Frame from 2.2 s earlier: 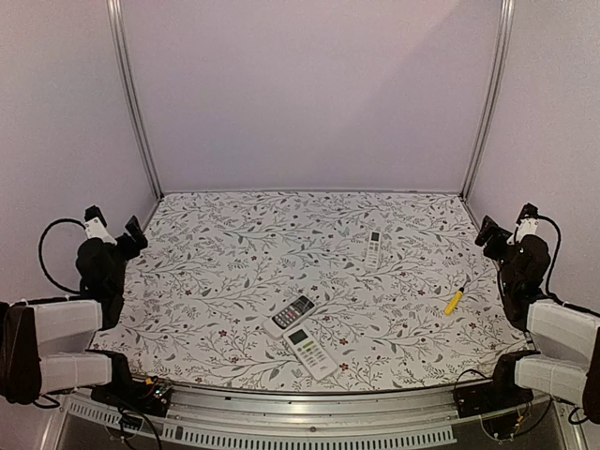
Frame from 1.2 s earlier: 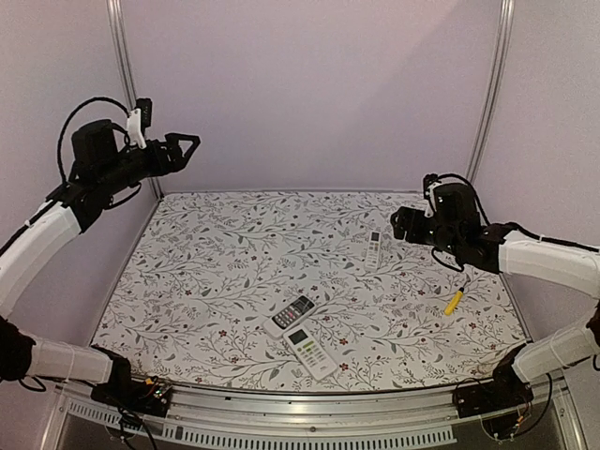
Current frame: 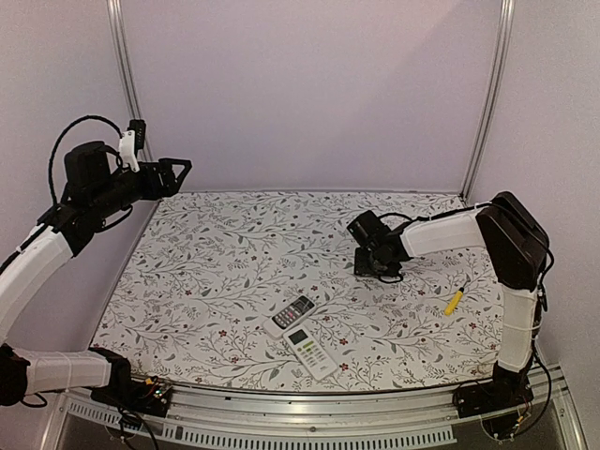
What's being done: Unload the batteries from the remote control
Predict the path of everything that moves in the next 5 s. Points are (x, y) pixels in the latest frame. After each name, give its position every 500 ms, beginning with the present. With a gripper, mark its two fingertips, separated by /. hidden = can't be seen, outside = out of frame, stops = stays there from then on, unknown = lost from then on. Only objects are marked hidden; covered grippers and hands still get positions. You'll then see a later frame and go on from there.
slim white remote control: hidden hidden (360, 223) (339, 212) (312, 216) (288, 227) (275, 238) (274, 237) (271, 235) stops
robot's left gripper: (162, 167)/(190, 164) (161, 167)/(189, 164) (168, 168)/(194, 168) (216, 176)/(226, 191) (259, 212)/(253, 231) (266, 219)/(258, 234) (266, 222)/(262, 230) (267, 226)/(264, 229) (258, 219)/(259, 218) (255, 227)/(257, 224) (255, 227)/(257, 224)
robot's right gripper: (363, 264)/(386, 265) (365, 263)/(377, 264) (363, 249)/(375, 250) (352, 240)/(360, 238) (345, 241)/(347, 236) (316, 257)/(316, 252) (309, 268)/(309, 262) (308, 267)/(309, 261) (298, 249)/(316, 234) (292, 254)/(321, 237) (281, 250)/(304, 235)

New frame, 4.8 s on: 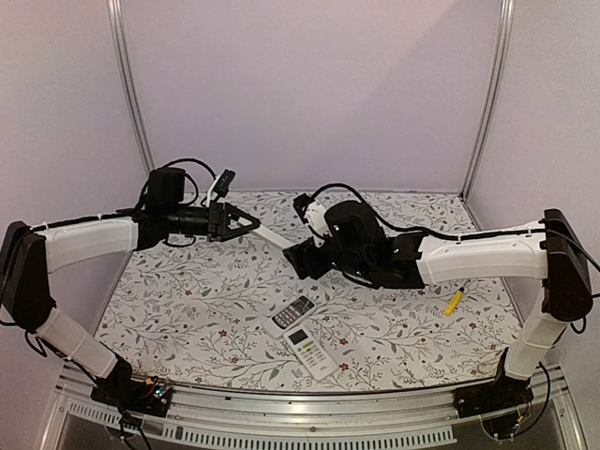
slim white remote control: (267, 235) (267, 235) (267, 243) (263, 235) (264, 236) (264, 239) (265, 240) (266, 243) (267, 243) (310, 230) (344, 255)
robot's left gripper: (255, 227)/(257, 223) (254, 227)/(257, 224) (254, 232)/(256, 228) (249, 224)/(252, 221) (250, 225)/(252, 222) (253, 230)/(256, 226) (255, 231)/(257, 228) (255, 235)/(258, 231) (256, 237)/(260, 231) (238, 210)/(250, 206) (236, 209)/(249, 205)
robot's right gripper: (285, 252)/(314, 234) (285, 251)/(297, 243) (286, 262)/(294, 254) (308, 271)/(319, 262) (297, 268)/(319, 251) (276, 257)/(296, 240) (280, 258)/(288, 250) (280, 264)/(288, 255) (280, 266)/(285, 260) (313, 254)/(318, 251) (349, 277)/(354, 278)

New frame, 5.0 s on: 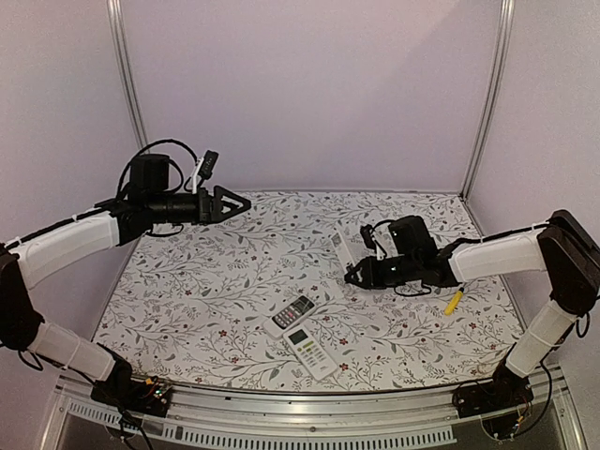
slim white remote control: (344, 254) (349, 267) (349, 278) (350, 279) (349, 280) (350, 278) (347, 281) stops
robot's right gripper: (347, 277)/(352, 277) (351, 286)/(356, 287) (351, 294)/(359, 295) (356, 290)/(370, 291) (363, 288)/(377, 287) (362, 289)/(371, 288) (355, 287)/(361, 288) (356, 286)/(364, 289) (358, 285)/(375, 287) (346, 275)/(365, 272) (346, 288)/(359, 284)

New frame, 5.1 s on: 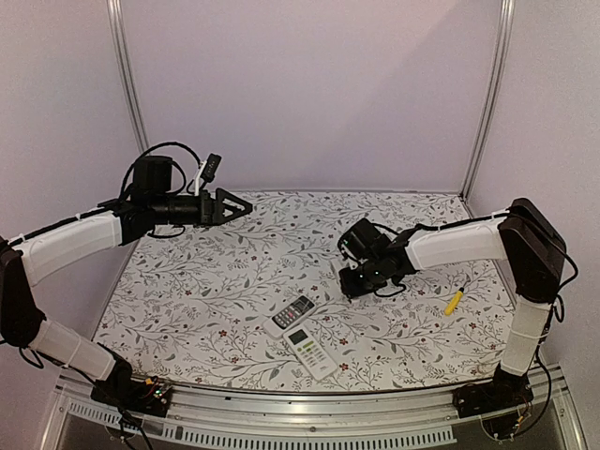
robot's left gripper: (238, 212)/(250, 208) (238, 212)/(250, 208) (238, 212)/(250, 208) (238, 213)/(250, 208) (238, 213)/(250, 208) (238, 213)/(250, 208) (238, 213)/(250, 208) (238, 213)/(250, 208) (226, 197)/(241, 195) stops
robot's right gripper: (345, 288)/(354, 286) (348, 289)/(353, 289) (347, 290)/(355, 291) (353, 287)/(369, 287) (339, 284)/(364, 278) (343, 294)/(362, 288) (344, 298)/(355, 292) (348, 309)/(368, 294) (415, 276)/(451, 282) (446, 290)/(469, 302) (445, 300)/(462, 308)

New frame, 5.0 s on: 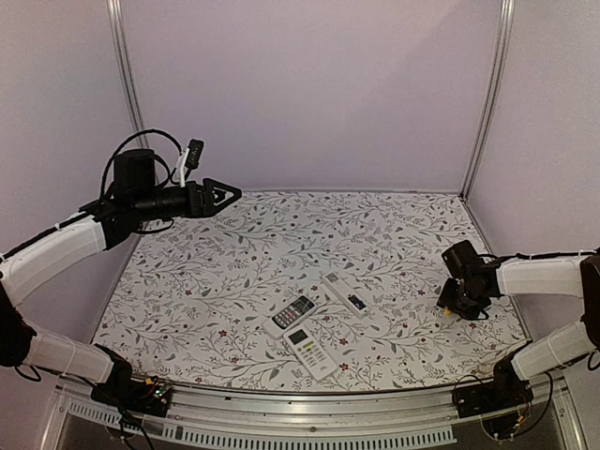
yellow-handled screwdriver: (456, 299) (456, 299) (395, 263) (314, 255) (292, 253) (287, 255) (283, 237) (289, 227) (297, 225) (301, 232) (305, 237)
robot's left gripper: (224, 195)/(239, 193) (225, 195)/(240, 194) (238, 200)/(250, 201) (257, 218)/(265, 221) (263, 229)/(269, 229) (269, 232)/(270, 232) (263, 216)/(263, 216) (257, 211)/(257, 211) (263, 208)/(263, 208) (271, 214)/(271, 214) (273, 214)/(273, 214)
robot's right gripper: (445, 300)/(463, 308) (449, 301)/(453, 303) (396, 270)/(401, 269) (319, 270)/(324, 266) (299, 266)/(304, 261) (294, 268)/(298, 263) (290, 269)/(325, 246) (304, 227)/(323, 220) (293, 244)/(299, 233) (292, 241)/(297, 233) (294, 239)/(297, 235)

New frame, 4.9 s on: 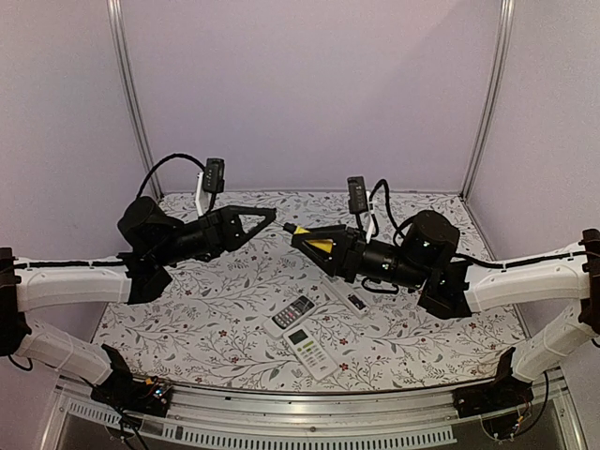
yellow-handled screwdriver: (304, 236) (312, 241) (363, 260) (389, 285) (398, 315) (385, 316) (380, 307) (388, 292) (399, 289) (405, 290) (408, 289)
robot's left gripper: (274, 214)/(274, 214) (278, 217)/(276, 220) (285, 217)/(301, 220) (306, 251)/(327, 254) (316, 259)/(337, 262) (325, 272)/(343, 273) (316, 294)/(334, 295) (314, 284)/(332, 294) (328, 274)/(342, 293) (330, 289)/(340, 309) (336, 298)/(339, 308)
robot's right gripper: (293, 240)/(297, 235) (302, 239)/(304, 237) (362, 251)/(366, 251) (391, 291)/(395, 291) (393, 314)/(397, 315) (380, 314)/(385, 315) (375, 306)/(380, 307) (383, 293)/(388, 293) (397, 288)/(401, 289) stops

